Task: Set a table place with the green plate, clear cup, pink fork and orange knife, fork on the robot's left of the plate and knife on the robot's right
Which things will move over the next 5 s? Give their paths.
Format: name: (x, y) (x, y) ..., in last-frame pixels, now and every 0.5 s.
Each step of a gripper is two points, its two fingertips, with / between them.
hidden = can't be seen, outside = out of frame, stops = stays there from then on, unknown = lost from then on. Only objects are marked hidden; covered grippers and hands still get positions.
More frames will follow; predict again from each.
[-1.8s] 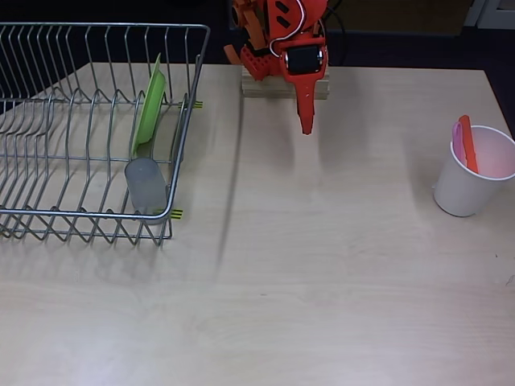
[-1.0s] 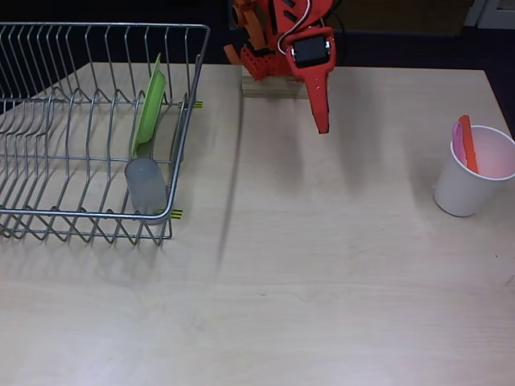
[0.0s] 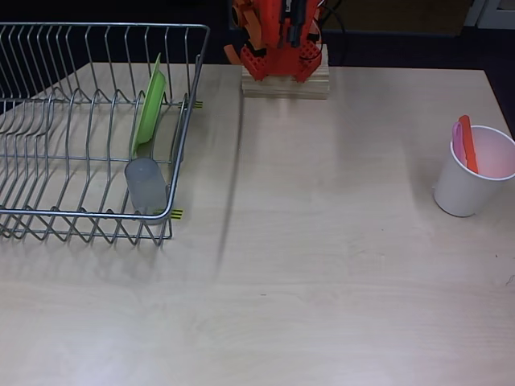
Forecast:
green plate: (150, 107) (150, 107) (150, 107) (149, 106) (149, 102) (190, 64) (270, 126) (294, 160) (300, 182) (300, 189) (299, 191)
gripper: (297, 55)/(289, 55) (282, 86)/(282, 86) (206, 68)/(165, 61) (173, 85)/(139, 80) (169, 79)/(167, 79) (209, 19)/(209, 19) (311, 111)/(311, 111) (335, 172)/(332, 171) (365, 192)/(338, 192) (363, 199)/(334, 199) (373, 201)/(324, 205)

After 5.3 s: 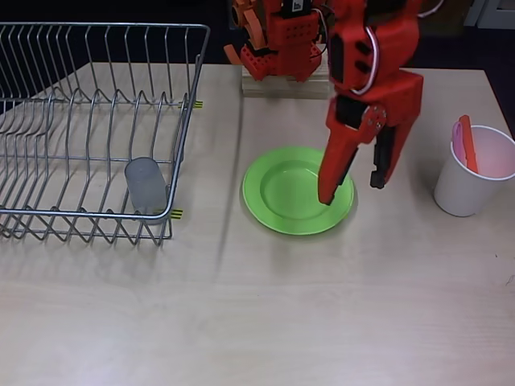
clear plastic cup: (147, 190) (147, 190) (147, 190) (147, 190) (147, 190) (147, 189) (147, 181) (160, 171) (237, 195) (300, 220) (306, 249)
gripper: (381, 192)/(338, 210) (236, 94)/(206, 116) (161, 84)/(155, 112) (141, 104)/(132, 142) (160, 135)/(137, 195) (158, 153)/(141, 201) (145, 160)/(137, 184) (136, 124)/(133, 146) (199, 109)/(211, 125) (303, 196)/(313, 224) (306, 233)/(315, 265)

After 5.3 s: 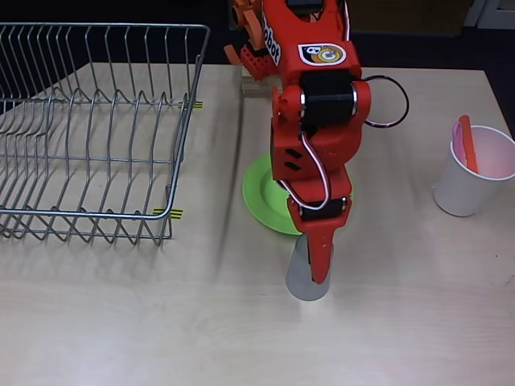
pink fork: (462, 158) (462, 158) (462, 158) (462, 158) (462, 158) (462, 158) (464, 157) (477, 150) (494, 93) (411, 156) (396, 180)
gripper: (305, 232)/(314, 272) (302, 224)/(321, 290) (339, 142)/(370, 177) (425, 105)/(435, 111) (450, 118)/(476, 131) (446, 123)/(475, 138) (437, 128)/(448, 133) (460, 117)/(460, 117) (491, 37)/(491, 37) (382, 129)/(382, 129) (368, 166)/(368, 166)

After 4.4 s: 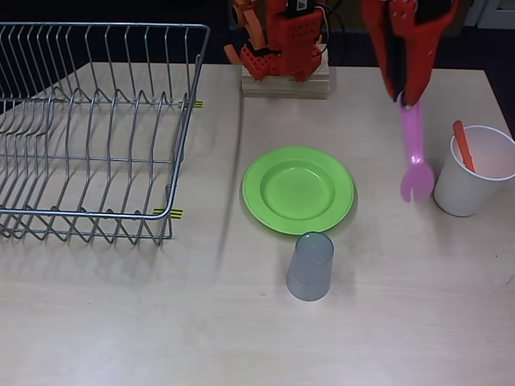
pink fork: (414, 151) (399, 175) (384, 199) (378, 207) (380, 213) stops
orange knife: (467, 158) (467, 158) (467, 158) (467, 158) (467, 158) (467, 158) (467, 158) (467, 158) (463, 152) (442, 123) (422, 93)
gripper: (395, 107)/(395, 107) (368, 164)/(368, 164) (375, 163)/(375, 163) (365, 165)/(366, 168) (364, 164)/(367, 173) (397, 128)/(397, 128) (430, 112)/(460, 115) (440, 128)/(462, 131) (448, 133)/(449, 133) (479, 103)/(479, 103) (434, 34)/(434, 34)

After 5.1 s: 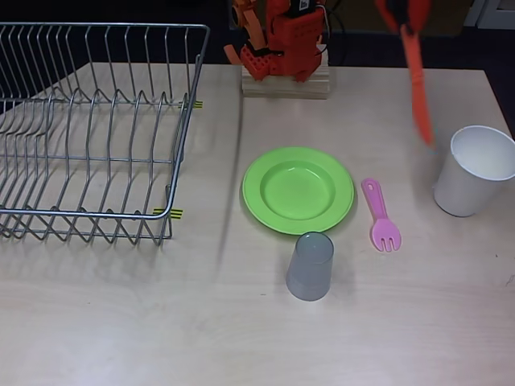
orange knife: (418, 87) (318, 135) (236, 177) (225, 191) (214, 206) stops
gripper: (394, 39)/(394, 39) (263, 112)/(263, 112) (232, 137)/(232, 137) (235, 143)/(235, 143) (237, 140)/(238, 144) (248, 133)/(249, 134) (284, 126)/(284, 126) (293, 133)/(293, 133) stops

